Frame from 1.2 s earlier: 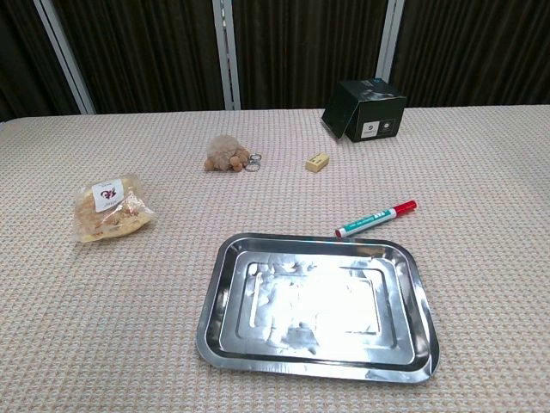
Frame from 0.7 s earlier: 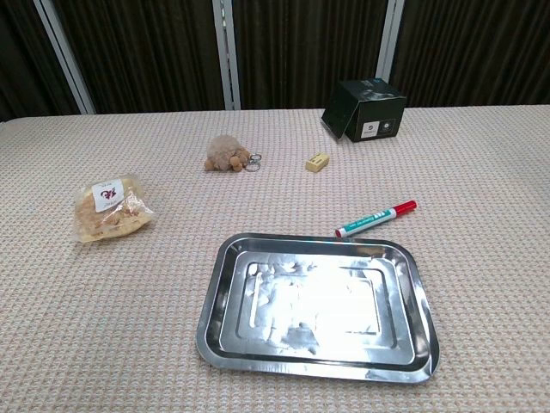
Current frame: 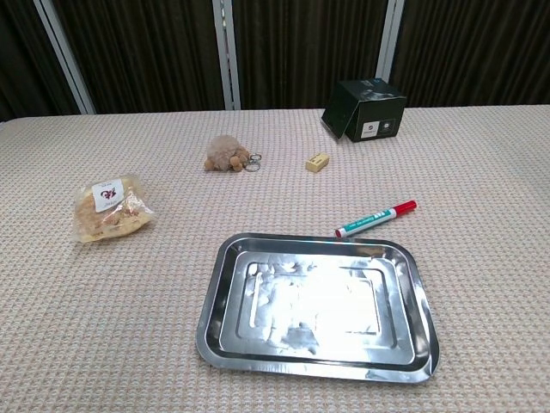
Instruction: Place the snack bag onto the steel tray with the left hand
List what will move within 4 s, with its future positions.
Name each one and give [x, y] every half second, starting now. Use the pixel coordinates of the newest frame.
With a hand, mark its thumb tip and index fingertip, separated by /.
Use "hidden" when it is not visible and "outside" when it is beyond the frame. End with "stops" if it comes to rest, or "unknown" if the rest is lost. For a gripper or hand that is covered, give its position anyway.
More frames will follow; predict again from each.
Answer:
clear snack bag with white label: [112, 209] [112, 209] [112, 209] [116, 211] [131, 190] [205, 201] [292, 233] [327, 293] [327, 293]
left robot hand: outside [0, 191]/[33, 122] [52, 215]/[106, 148] [95, 232]/[136, 175] [125, 209]/[144, 165] [193, 223]/[223, 176] [265, 244]/[314, 184] [229, 199]/[273, 100] [11, 132]/[40, 47]

